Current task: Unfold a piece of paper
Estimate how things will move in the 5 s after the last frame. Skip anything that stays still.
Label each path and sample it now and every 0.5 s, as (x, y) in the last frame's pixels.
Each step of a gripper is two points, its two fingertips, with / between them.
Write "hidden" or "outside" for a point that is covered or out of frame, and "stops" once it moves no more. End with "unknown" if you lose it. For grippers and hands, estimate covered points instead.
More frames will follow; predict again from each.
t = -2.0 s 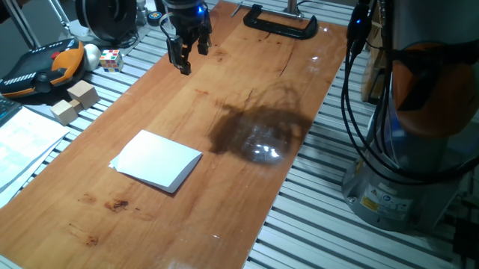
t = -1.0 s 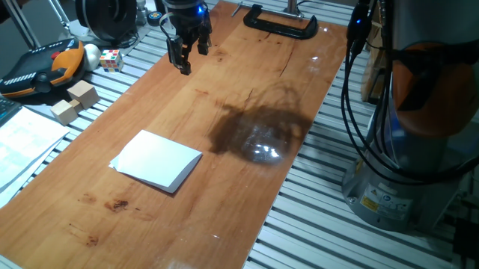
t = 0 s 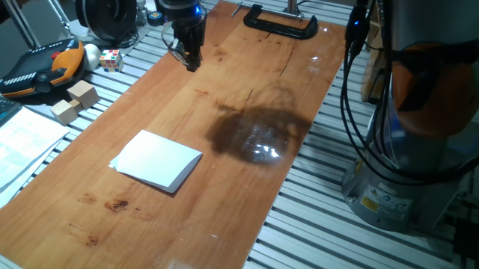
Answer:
black two-finger gripper: (192, 70)/(196, 66) (191, 71)/(195, 67) (185, 78)/(189, 74) (179, 85)/(183, 82) (175, 94)/(179, 90) (172, 108)/(175, 104) (171, 116)/(174, 112) (170, 116)/(174, 113) (167, 119)/(171, 115) (164, 121)/(168, 117) (158, 126)/(161, 123)

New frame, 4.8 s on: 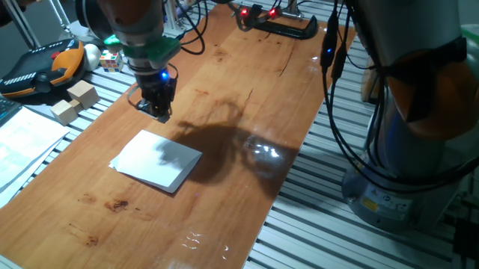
black two-finger gripper: (162, 123)/(166, 119) (150, 132)/(154, 129) (138, 142)/(142, 139) (134, 145)/(138, 142) (134, 146)/(138, 142) (132, 147)/(136, 143) (127, 149)/(131, 146) (123, 151)/(127, 148) (118, 154)/(122, 151) (112, 157)/(119, 154) (104, 160)/(120, 155)

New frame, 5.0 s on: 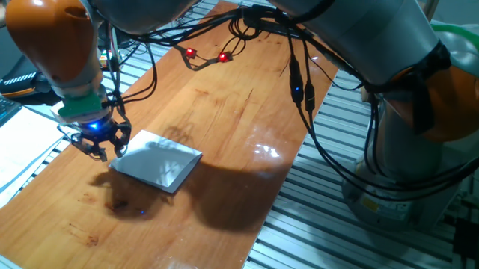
black two-finger gripper: (104, 160)/(120, 155) (104, 162)/(119, 158) (105, 164)/(118, 159) (105, 166)/(118, 160) (108, 165)/(116, 161) (110, 164)/(115, 162) (112, 159)/(115, 157) (114, 151)/(118, 149) (119, 140)/(123, 137) (123, 136)/(126, 133) (126, 132)/(130, 129)

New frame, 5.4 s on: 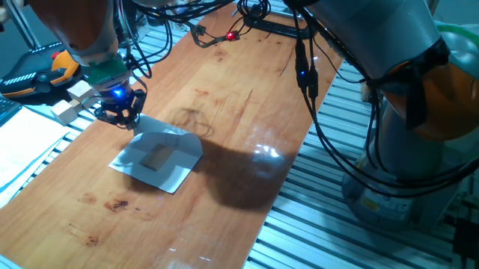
white sheet of paper: (158, 153) (158, 153) (159, 153) (160, 151) (162, 147) (163, 143) (165, 140) stops
black two-finger gripper: (129, 129)/(133, 126) (130, 129)/(134, 126) (130, 129)/(134, 126) (135, 114)/(139, 111) (142, 105)/(146, 102) (147, 102)/(151, 99) (147, 102)/(154, 96) (145, 100)/(157, 90) (146, 100)/(160, 88) (150, 101)/(163, 89) (154, 102)/(168, 90)

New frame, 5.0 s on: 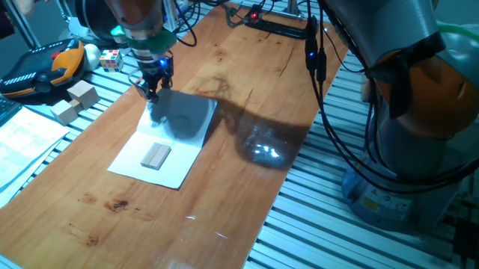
black two-finger gripper: (154, 102)/(168, 90) (159, 104)/(172, 92) (161, 104)/(173, 92) (160, 99)/(172, 87) (156, 96)/(167, 86) (153, 102)/(159, 96) (152, 119)/(155, 116) (155, 132)/(158, 129) (156, 136)/(160, 133) (155, 135)/(159, 132) (151, 129)/(155, 126)

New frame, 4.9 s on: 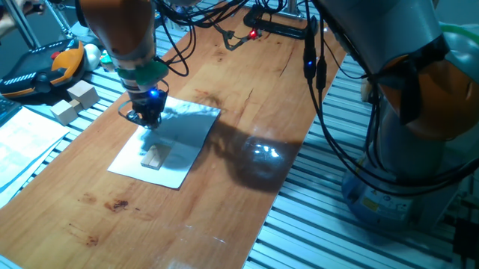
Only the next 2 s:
black two-finger gripper: (151, 129)/(155, 126) (150, 131)/(153, 128) (148, 134)/(152, 131) (149, 121)/(153, 118) (150, 107)/(154, 104)

